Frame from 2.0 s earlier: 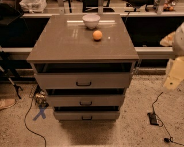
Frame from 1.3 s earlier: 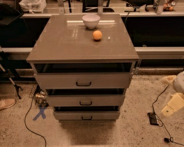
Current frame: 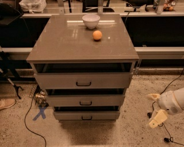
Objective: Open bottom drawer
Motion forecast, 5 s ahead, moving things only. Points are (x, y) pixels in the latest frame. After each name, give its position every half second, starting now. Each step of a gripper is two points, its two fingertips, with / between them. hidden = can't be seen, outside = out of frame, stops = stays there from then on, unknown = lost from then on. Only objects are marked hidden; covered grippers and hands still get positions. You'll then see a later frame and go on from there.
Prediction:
robot gripper: (147, 96)/(149, 127) (141, 103)/(143, 131) (134, 109)/(137, 136) (127, 114)/(131, 141) (125, 113)/(128, 141) (116, 113)/(119, 139) (113, 113)/(116, 139) (111, 113)/(114, 138) (109, 111)/(112, 135) (107, 109)/(109, 132) (105, 107)/(107, 130)

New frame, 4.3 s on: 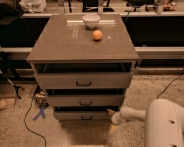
gray drawer with black handle: (87, 114) (87, 114) (87, 114) (87, 114) (87, 116) (87, 117) (87, 118) (87, 119) stops
robot gripper: (108, 109)/(110, 133) (105, 108)/(107, 131) (105, 108)/(106, 129) (105, 110)/(105, 127) (106, 113)/(105, 124) (106, 115)/(106, 123) (106, 115)/(106, 123) (107, 117)/(106, 125) (107, 117)/(106, 126) (107, 118)/(106, 126) (108, 117)/(107, 129)

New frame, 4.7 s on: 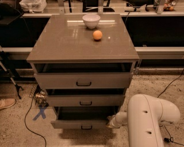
gray drawer with black handle: (87, 119) (87, 120) (87, 120) (87, 120) (87, 120) (86, 121) (86, 123) (86, 124) stops
robot gripper: (107, 118)/(106, 126) (108, 117)/(107, 131) (108, 115)/(107, 135) (108, 114)/(107, 137) (107, 117)/(107, 137) (107, 121)/(106, 133) (108, 126)/(107, 134) (108, 127)/(107, 136) (109, 128)/(108, 137) (109, 129)/(108, 138) (109, 130)/(108, 139)

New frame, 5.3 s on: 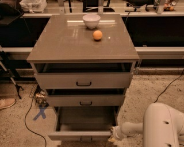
gray drawer with black handle: (86, 125) (86, 125) (86, 125) (86, 125) (86, 126) (86, 128) stops
robot gripper: (110, 128)/(109, 140) (111, 125)/(111, 145) (111, 127)/(111, 146) (110, 131)/(109, 142) (110, 133)/(109, 142) (110, 135)/(110, 144) (111, 137)/(110, 145) (111, 137)/(110, 145) (111, 137)/(111, 146) (117, 131)/(116, 146) (128, 121)/(126, 146)

